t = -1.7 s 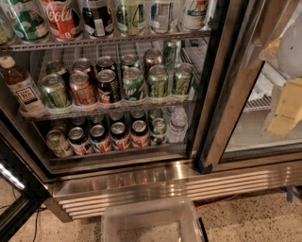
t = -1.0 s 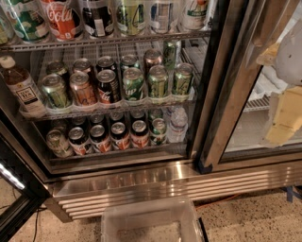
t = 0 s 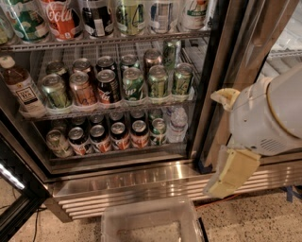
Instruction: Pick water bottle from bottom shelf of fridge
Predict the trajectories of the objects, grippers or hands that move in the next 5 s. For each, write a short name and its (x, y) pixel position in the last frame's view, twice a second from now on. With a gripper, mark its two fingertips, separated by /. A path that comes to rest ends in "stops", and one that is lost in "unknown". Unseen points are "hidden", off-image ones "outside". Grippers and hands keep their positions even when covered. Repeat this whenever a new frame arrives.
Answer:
yellow-fingered robot gripper: (206, 193)/(212, 96) (178, 204)/(198, 118) (151, 215)/(184, 140) (143, 219)/(178, 147) (141, 208)/(181, 151) (147, 188)/(193, 146) (151, 177)/(195, 143) (155, 171)/(186, 148) (164, 166)/(191, 147) (166, 161)/(196, 140) (153, 150)/(181, 134)

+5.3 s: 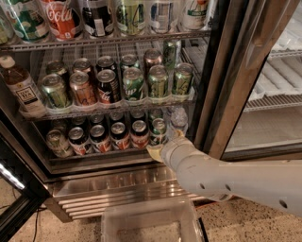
yellow-fingered robot gripper: (147, 147)/(177, 130) (146, 143)/(178, 127) (147, 141)/(178, 126) (152, 137)/(185, 124) (155, 137)/(189, 123) (156, 138)/(190, 124) (157, 139)/(190, 128) (160, 136)/(191, 125) (159, 134)/(188, 124) (161, 133)/(189, 124) (163, 133)/(192, 124)

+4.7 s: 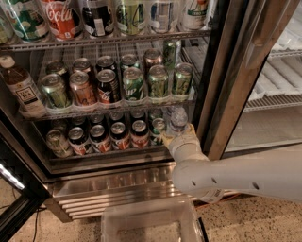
yellow-fingered robot gripper: (162, 133)/(191, 124) (163, 132)/(192, 124) (164, 132)/(193, 124) (163, 132)/(193, 124) (163, 131)/(193, 124) (163, 133)/(193, 125) (165, 133)/(192, 125) (166, 131)/(192, 124) (165, 129)/(191, 123) (165, 127)/(191, 121) (165, 126)/(190, 120)

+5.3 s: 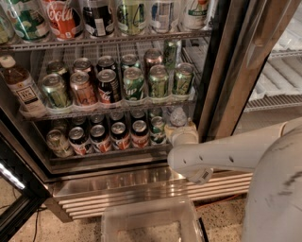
green soda can: (158, 130) (158, 130) (157, 128) (157, 125) (157, 124) (157, 123) (157, 123) (157, 125) (158, 129) (159, 131) (159, 131)

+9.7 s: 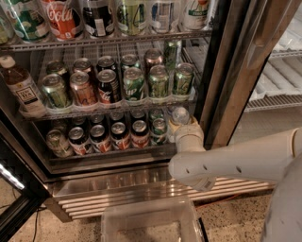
clear water bottle: (180, 120) (180, 120) (186, 121) (200, 120) (216, 100) (224, 83) (227, 87) (228, 89) (227, 88) (226, 88) (224, 88)
yellow-fingered robot gripper: (169, 120)/(193, 117) (169, 120)/(193, 117) (174, 120)/(199, 117) (186, 118)/(214, 113) (198, 99)/(234, 90) (204, 85)/(247, 72) (206, 87)/(250, 76) (207, 89)/(251, 78) (206, 89)/(250, 78) (204, 88)/(249, 77) (202, 88)/(245, 77)

